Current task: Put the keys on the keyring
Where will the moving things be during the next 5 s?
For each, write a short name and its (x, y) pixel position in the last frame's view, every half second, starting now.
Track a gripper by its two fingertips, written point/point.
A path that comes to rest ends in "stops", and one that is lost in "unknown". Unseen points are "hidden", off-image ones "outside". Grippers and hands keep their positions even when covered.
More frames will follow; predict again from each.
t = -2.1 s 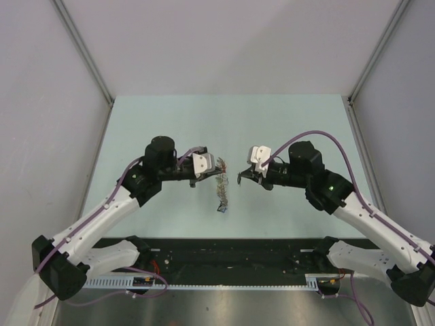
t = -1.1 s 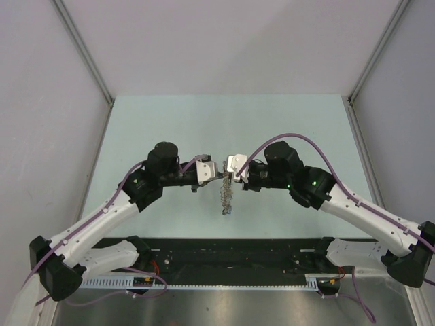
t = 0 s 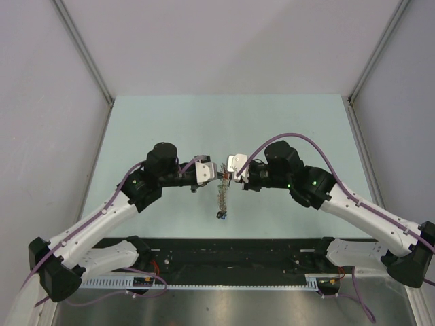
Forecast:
robot's right gripper: (230, 177)/(230, 177) (230, 176)/(230, 176) (230, 176)/(230, 176) (230, 176)/(230, 176) (230, 176)/(230, 176) (227, 176)/(227, 176) (227, 177)/(227, 177) (226, 178)/(226, 178) (223, 179)/(223, 179) (229, 178)/(229, 178) (237, 170)/(237, 170)

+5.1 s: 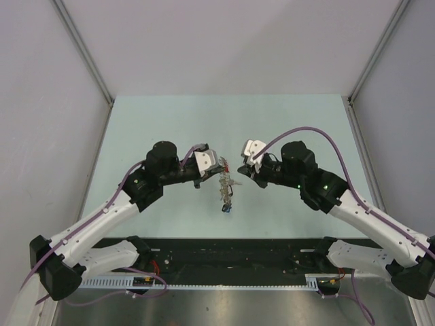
large metal keyring with tagged keys: (225, 183) (200, 174) (178, 176) (174, 175) stops
key with black tag: (233, 187) (230, 184) (230, 185) hidden hidden (241, 197) (245, 198) (247, 198) (247, 198) (249, 193) (254, 186)
robot's left gripper: (224, 169)/(224, 169) (194, 161)/(194, 161) (170, 163)/(170, 163) (167, 161)/(167, 161) stops
robot's right gripper: (238, 169)/(238, 169) (241, 184)/(247, 179) (230, 185)/(237, 182) (225, 188)/(231, 186) (232, 188)/(232, 188) (245, 200)/(245, 200) (253, 200)/(258, 198) (244, 192)/(251, 192) (241, 199)/(248, 201) (247, 188)/(256, 191) (256, 182)/(261, 183)

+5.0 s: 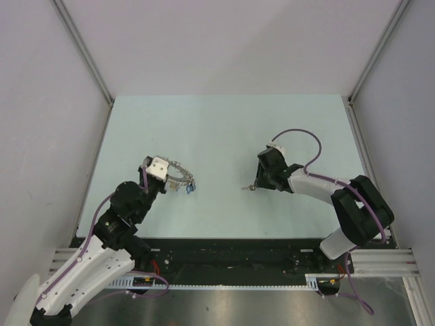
key with black tag: (254, 186) (254, 186) (254, 186) (254, 186) (254, 186) (254, 186) (254, 186) (254, 184) (251, 181) (235, 186) (225, 196)
robot's right gripper: (255, 183)/(261, 184) (250, 179)/(257, 178) (256, 178)/(260, 174) (254, 179)/(256, 174) (251, 185)/(252, 180) (252, 186)/(253, 180) (252, 183)/(252, 182) (253, 183)/(253, 183) (254, 169)/(254, 169) (235, 174)/(235, 174) (228, 189)/(228, 189)

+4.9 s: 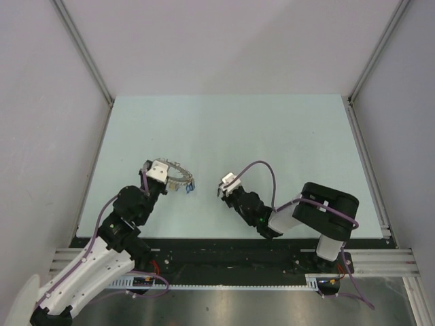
large metal keyring with tagged keys: (175, 174) (174, 172) (173, 171) (173, 172) (175, 180) (179, 195) (183, 211) (184, 215) (184, 215) (198, 196) (206, 189)
key with black tag: (222, 195) (231, 199) (235, 200) (235, 200) (235, 200) (235, 200) (235, 200) hidden hidden (238, 200) (238, 200)
robot's left gripper: (166, 162)/(166, 162) (165, 161)/(165, 161) (163, 160)/(163, 160) (164, 160)/(164, 160) (166, 160)/(166, 160) (166, 160)/(166, 160) (167, 160)/(170, 161) (160, 168)/(180, 174) (139, 176)/(162, 175) (139, 174)/(162, 172) (155, 174)/(176, 176)
robot's right gripper: (222, 183)/(222, 183) (240, 200)/(240, 200) (236, 193)/(247, 188) (249, 197)/(257, 192) (248, 202)/(253, 195) (246, 207)/(249, 200) (245, 207)/(248, 199) (228, 210)/(232, 199) (194, 208)/(199, 197) (205, 184)/(212, 177) (220, 171)/(228, 166)

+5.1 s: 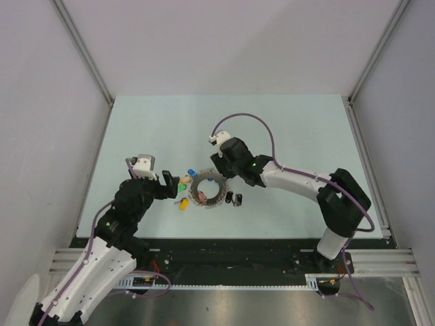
large metal keyring with tagged keys: (207, 188) (207, 188) (207, 188) (207, 188) (207, 186) (206, 185) (206, 184) (206, 184) (200, 176) (213, 167) (226, 161)
robot's left gripper: (157, 175)/(178, 177) (188, 197)/(205, 203) (183, 191)/(200, 194) (181, 193)/(198, 196) (181, 192)/(198, 195) (179, 190)/(197, 194) (179, 190)/(197, 193) (179, 190)/(197, 193) (172, 178)/(191, 182) (168, 147)/(187, 154) (200, 129)/(213, 144)
robot's right gripper: (221, 170)/(229, 165) (247, 181)/(254, 178) (220, 205)/(223, 202) (216, 205)/(218, 202) (221, 196)/(225, 193) (218, 196)/(224, 195) (218, 199)/(221, 199) (217, 197)/(217, 197) (208, 176)/(208, 176) (223, 155)/(223, 155) (228, 142)/(228, 142)

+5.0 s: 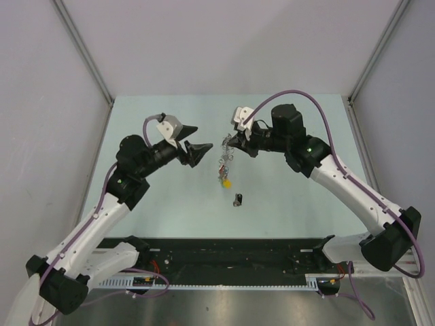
large metal keyring with tagged keys: (225, 159) (227, 169) (225, 169) (223, 170) (221, 172) (221, 172) (220, 170) (221, 171) stops
robot's left gripper: (198, 128)/(212, 143) (208, 136)/(216, 152) (215, 148)/(218, 156) (219, 154)/(220, 157) (218, 155)/(219, 157) (216, 152)/(217, 155) (217, 157)/(219, 163) (219, 166)/(220, 172) (221, 166)/(222, 172) (220, 168)/(222, 177) (214, 156)/(217, 161)
robot's right gripper: (228, 142)/(228, 142) (227, 149)/(227, 149) (223, 152)/(223, 152) (219, 154)/(219, 154) stops

